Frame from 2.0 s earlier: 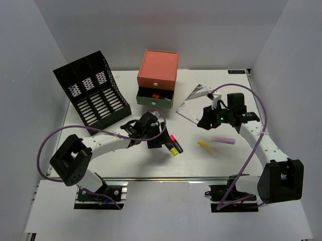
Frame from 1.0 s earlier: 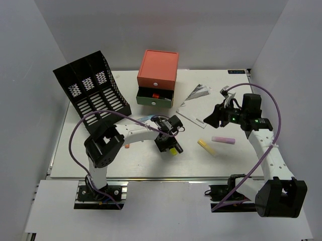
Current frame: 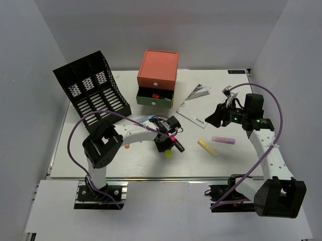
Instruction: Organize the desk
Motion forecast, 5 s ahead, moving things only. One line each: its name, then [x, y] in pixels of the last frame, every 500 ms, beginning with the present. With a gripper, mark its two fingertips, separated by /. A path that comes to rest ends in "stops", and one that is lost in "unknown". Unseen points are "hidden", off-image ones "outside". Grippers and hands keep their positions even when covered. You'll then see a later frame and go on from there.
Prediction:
black highlighter with yellow cap: [167, 147] [159, 137] [155, 97] [152, 85] [152, 91] hidden hidden [150, 97] [150, 97] [150, 97] hidden
black highlighter with pink cap: [177, 144] [177, 144] [177, 144] [177, 144] [177, 144] [177, 144] [177, 144] [177, 144] [177, 143] [175, 135] [165, 108]
robot's left gripper: [164, 151]/[169, 149] [160, 142]/[165, 141] [161, 95]/[164, 92] [154, 86]/[155, 82] [154, 87]/[156, 77] [157, 93]/[157, 92] [141, 113]/[151, 117] [129, 112]/[142, 117] [128, 111]/[141, 117] stops
robot's right gripper: [205, 119]/[210, 116] [205, 119]/[211, 116] [206, 119]/[211, 116] [207, 119]/[212, 116] [206, 121]/[213, 116] [201, 127]/[202, 125] [181, 143]/[185, 134] [173, 146]/[178, 137] [174, 144]/[177, 138] [180, 144]/[181, 140] [160, 104]/[160, 98]

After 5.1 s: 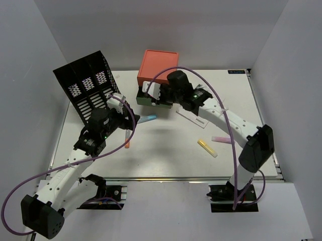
green drawer: [155, 97] [155, 97] [155, 97] [155, 97] [155, 97] [156, 93] stops
robot's left gripper: [126, 111]/[139, 116] [125, 111]/[139, 115] [125, 111]/[139, 115] [125, 111]/[139, 115] [125, 110]/[139, 115] [125, 110]/[139, 115] [125, 110]/[139, 115] [135, 113]/[135, 113] [145, 117]/[150, 117] [151, 109]/[157, 106] [154, 104]/[158, 101]
robot's right gripper: [157, 98]/[158, 93] [153, 91]/[154, 86] [155, 93]/[156, 86] [154, 91]/[154, 91] [153, 106]/[153, 106] [162, 101]/[162, 101] [166, 94]/[166, 94] [175, 102]/[177, 100] [207, 115]/[209, 114] [208, 115]/[208, 115] [208, 116]/[208, 116]

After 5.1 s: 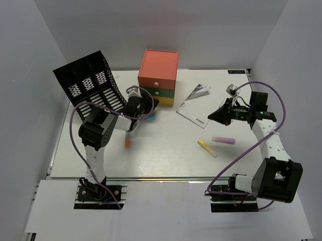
robot's left gripper: [154, 104]/[158, 101] [156, 101]/[160, 99] [155, 100]/[158, 98] [155, 101]/[158, 99] [157, 100]/[159, 99] [155, 108]/[157, 106] [153, 111]/[158, 108] [151, 112]/[156, 110] [151, 108]/[153, 109] [142, 122]/[145, 126] [141, 114]/[146, 121]

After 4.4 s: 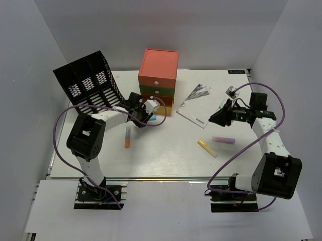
robot's left gripper: [143, 122]/[146, 125] [141, 115]/[146, 122] [140, 115]/[149, 121] [137, 122]/[148, 116] [143, 118]/[149, 113] [146, 118]/[150, 114] [146, 120]/[151, 115] [146, 122]/[151, 117] [143, 127]/[148, 123] [142, 126]/[145, 124] [147, 124]/[151, 122]

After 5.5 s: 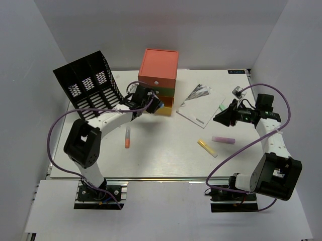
pastel purple highlighter: [223, 140] [223, 140] [223, 140] [223, 140] [224, 140] [224, 138] [213, 130] [174, 108] hidden [163, 106] [163, 106]
robot's left gripper: [160, 106]/[162, 102] [165, 100]/[167, 94] [163, 107]/[164, 106] [128, 106]/[139, 107] [120, 122]/[136, 127] [120, 122]/[136, 127] [120, 122]/[136, 127] [121, 124]/[137, 129] [121, 126]/[136, 130] [123, 128]/[134, 131] [122, 138]/[132, 140]
robot's right gripper: [213, 118]/[215, 116] [215, 117]/[217, 115] [214, 121]/[217, 117] [219, 141]/[222, 128] [223, 142]/[223, 130] [223, 146]/[224, 136] [222, 139]/[222, 136] [177, 113]/[177, 109] [158, 100]/[159, 97] [161, 99]/[161, 99] [187, 114]/[187, 114]

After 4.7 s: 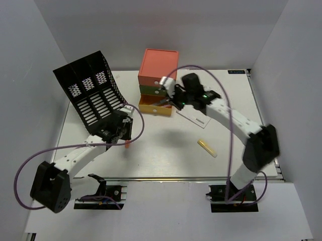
orange and grey highlighter: [127, 138] [128, 138] [135, 130] [149, 109] [155, 105] [158, 103] [159, 103] [160, 103] [160, 103] [160, 103] hidden
pastel yellow highlighter: [207, 148] [207, 148] [207, 148] [207, 148] [207, 148] [207, 148] [207, 148] [207, 148] hidden [200, 139] [179, 118]
robot's left gripper: [127, 132]/[131, 133] [123, 138]/[133, 139] [130, 137]/[134, 138] [152, 103]/[154, 106] [154, 101]/[155, 105] [155, 94]/[156, 98] [153, 85]/[157, 93] [139, 112]/[149, 118] [119, 114]/[135, 118] [117, 113]/[133, 117] [116, 113]/[132, 117]
robot's right gripper: [169, 103]/[169, 103] [191, 122]/[191, 122] [198, 123]/[201, 119] [201, 123]/[201, 123] [203, 122]/[203, 122] [203, 124]/[206, 119] [202, 129]/[205, 124] [205, 140]/[210, 133] [205, 154]/[211, 146] [206, 149]/[208, 146] [178, 112]/[178, 108]

